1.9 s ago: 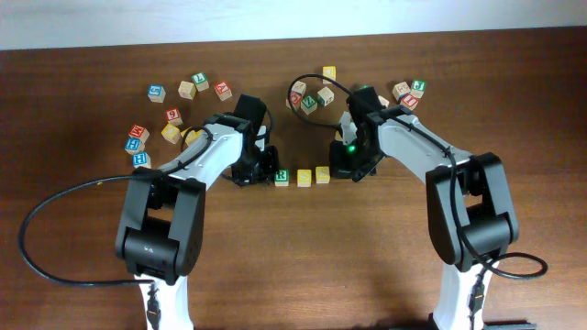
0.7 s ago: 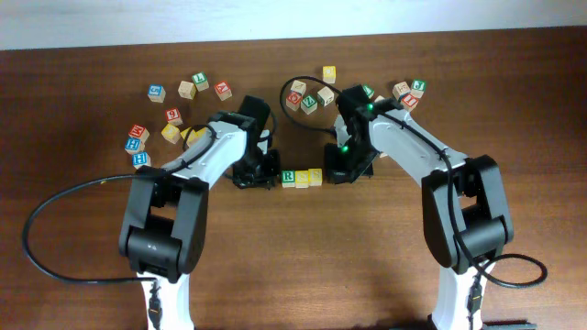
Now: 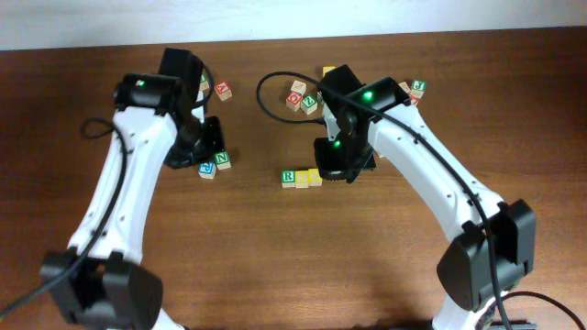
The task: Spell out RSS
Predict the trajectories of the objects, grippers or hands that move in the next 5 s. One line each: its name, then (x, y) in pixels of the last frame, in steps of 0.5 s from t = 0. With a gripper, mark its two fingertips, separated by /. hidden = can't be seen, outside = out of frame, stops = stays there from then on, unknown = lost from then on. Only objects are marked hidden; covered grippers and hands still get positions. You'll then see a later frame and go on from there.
robot's left gripper: (210, 158)/(210, 158) (210, 194)/(210, 194) (202, 214)/(208, 213) (185, 205)/(230, 190) (145, 211)/(185, 183) (139, 213)/(179, 183) stops
robot's right gripper: (327, 178)/(327, 178) (315, 198)/(315, 198) (318, 190)/(318, 190) (298, 171)/(309, 169) (300, 181)/(300, 181) (302, 192)/(302, 192) (304, 196)/(304, 196) (301, 203)/(301, 203) (299, 202)/(299, 202) (298, 197)/(299, 197) (297, 195)/(298, 195)

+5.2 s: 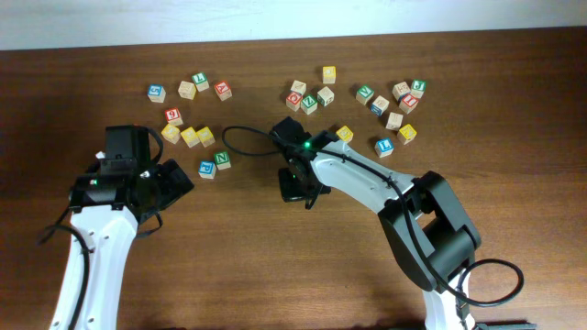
robot's right gripper: (297, 195)/(297, 195) (297, 193)/(297, 193) (297, 193)/(297, 193) (326, 185)/(326, 185) (331, 173)/(331, 173) (318, 160)/(319, 160) (309, 165)/(309, 165) (308, 165)/(308, 165) (301, 161)/(301, 161) (291, 167)/(291, 167) (292, 170)/(292, 170)

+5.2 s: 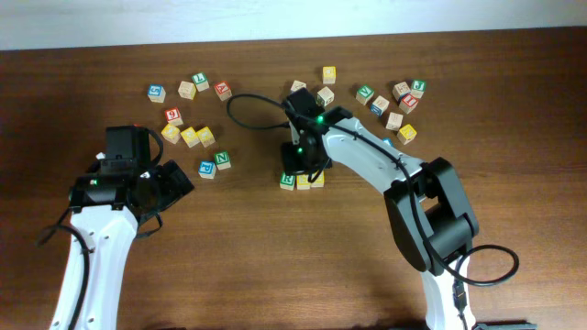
robot's left gripper: (140, 215)/(180, 185) (140, 213)/(179, 183) (140, 213)/(179, 183) (140, 213)/(179, 183) (177, 187)/(182, 184) (253, 158)/(253, 158) (266, 175)/(266, 175) (270, 177)/(270, 177) (280, 182)/(280, 182) stops
robot's right gripper: (294, 169)/(294, 169) (314, 152)/(314, 152) (310, 165)/(310, 165) (307, 169)/(307, 169) (327, 142)/(328, 142) (378, 144)/(378, 144) (355, 173)/(355, 173) (334, 182)/(334, 182) (328, 184)/(328, 184) stops

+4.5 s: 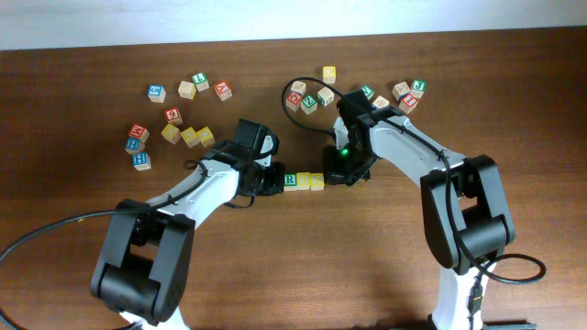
robot's left gripper: (279, 184)/(279, 184) (279, 184)/(279, 184) (249, 182)/(249, 182) (216, 188)/(216, 188) (209, 191)/(209, 191) (201, 195)/(216, 187) (201, 195)/(216, 187) (201, 195)/(216, 187) (201, 195)/(216, 187) (201, 194)/(217, 186) (209, 190)/(209, 190)
robot's right gripper: (325, 181)/(326, 181) (326, 183)/(327, 183) (349, 188)/(349, 188) (322, 200)/(322, 200) (322, 203)/(322, 203) (316, 199)/(317, 199) stops

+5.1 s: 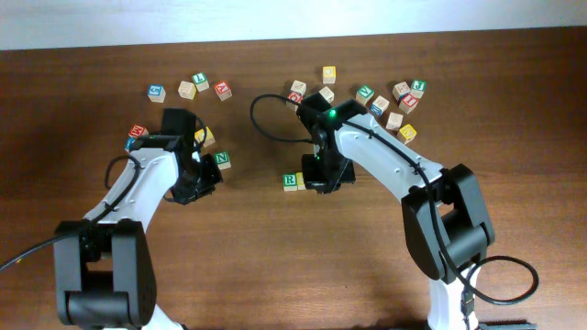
robot's left gripper: (211, 190)/(211, 190) (250, 178)/(250, 178) (275, 184)/(275, 184) (276, 182)/(276, 182) (279, 179)/(279, 179) (278, 182)/(278, 182) (278, 182)/(278, 182) (278, 182)/(278, 182) (266, 186)/(272, 185) (207, 160)/(247, 148) (181, 146)/(221, 130)
robot's right gripper: (319, 191)/(319, 191) (340, 170)/(340, 170) (328, 174)/(328, 174) (322, 182)/(322, 182) (323, 186)/(323, 186) (322, 182)/(322, 182) (322, 182)/(322, 182) (322, 183)/(322, 183) (327, 177)/(329, 177) (353, 129)/(385, 136) (376, 110)/(410, 119)

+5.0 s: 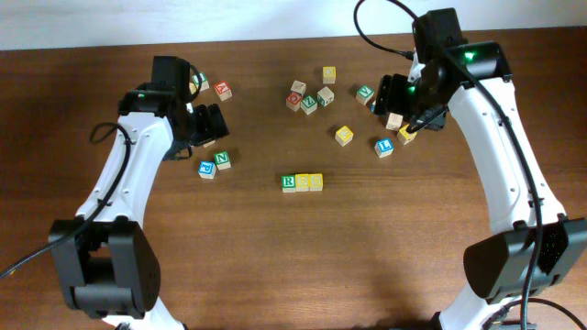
robot's right gripper: (376, 110)/(410, 119) (367, 123)/(407, 131) (365, 184)/(418, 180) (378, 210)/(437, 205) (395, 192)/(454, 187) (409, 204)/(461, 195) (399, 211)/(447, 199) (392, 204)/(439, 190) (403, 202)/(451, 193) stops

